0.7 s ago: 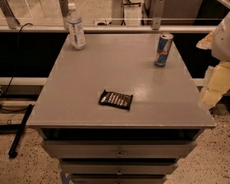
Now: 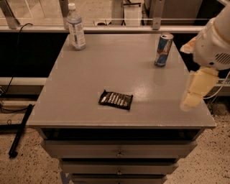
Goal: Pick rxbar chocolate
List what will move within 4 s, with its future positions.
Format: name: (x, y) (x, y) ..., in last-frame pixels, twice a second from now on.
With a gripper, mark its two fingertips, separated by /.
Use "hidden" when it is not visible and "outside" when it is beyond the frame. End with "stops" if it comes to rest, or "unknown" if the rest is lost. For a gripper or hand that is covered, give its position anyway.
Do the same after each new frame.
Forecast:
black rxbar chocolate bar: (116, 100) (116, 100) (116, 100) (116, 100) (115, 100) (116, 99) (120, 94) (122, 83) (124, 73)
robot gripper: (184, 109)/(181, 50) (158, 113)/(158, 59) (131, 118)/(134, 69) (122, 118)/(126, 75) (117, 111)/(120, 85) (116, 104)/(118, 90) (120, 99)/(121, 86) (122, 88)/(123, 75) (124, 77)/(125, 65)

